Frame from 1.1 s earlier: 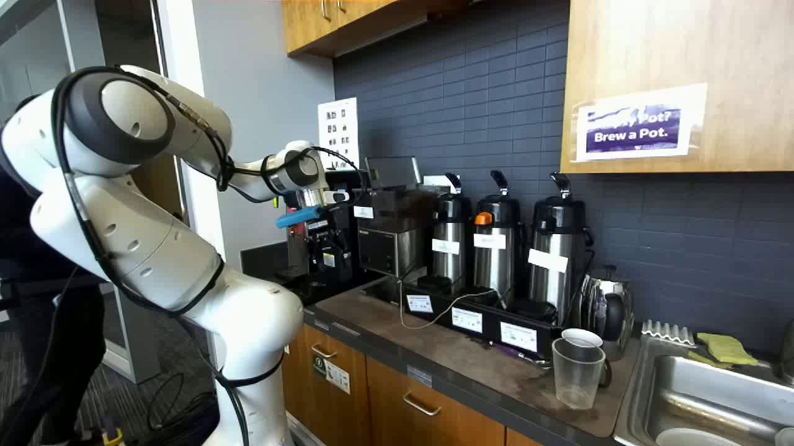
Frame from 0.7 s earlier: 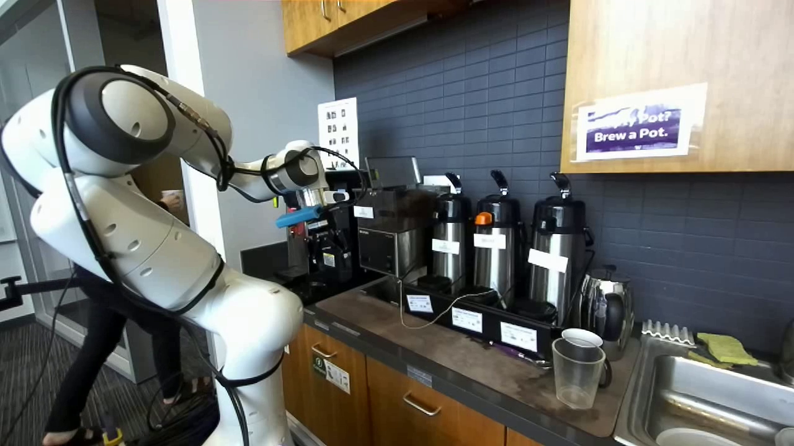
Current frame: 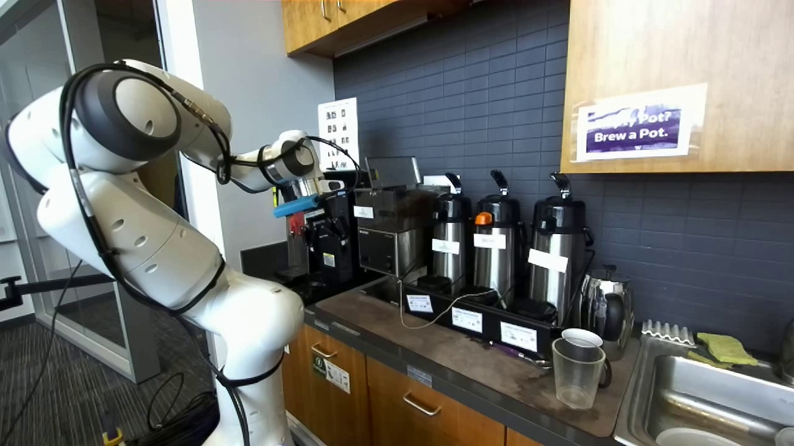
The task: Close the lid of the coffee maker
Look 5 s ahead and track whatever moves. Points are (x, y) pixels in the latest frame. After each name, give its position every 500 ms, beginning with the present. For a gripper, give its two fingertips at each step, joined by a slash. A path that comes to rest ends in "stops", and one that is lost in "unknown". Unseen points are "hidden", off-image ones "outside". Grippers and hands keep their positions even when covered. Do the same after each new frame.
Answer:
transparent coffee maker lid: (393, 172) (393, 172) (393, 172) (393, 172) (393, 172) (393, 172) (393, 172) (394, 172) (398, 172) (407, 181) (412, 187)
gripper: (345, 253)/(321, 258) (345, 219)/(322, 227) (344, 192)/(322, 201) (344, 177)/(322, 185) (342, 164)/(321, 173) (344, 157)/(322, 166) (362, 159)/(340, 167) (371, 162)/(349, 169) (385, 163)/(363, 170) (399, 166)/(376, 173) (399, 169)/(376, 176)

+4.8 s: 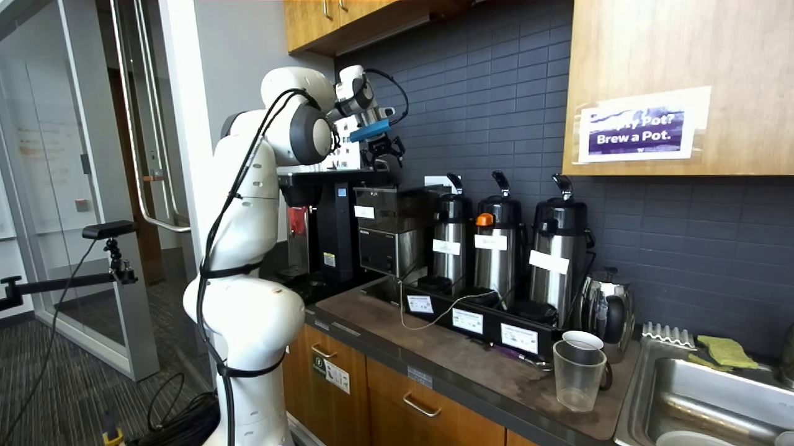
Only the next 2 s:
gripper: (400, 167)/(378, 174) (395, 172)/(373, 179) (377, 179)/(354, 185) (362, 204)/(339, 208) (359, 239)/(337, 242)

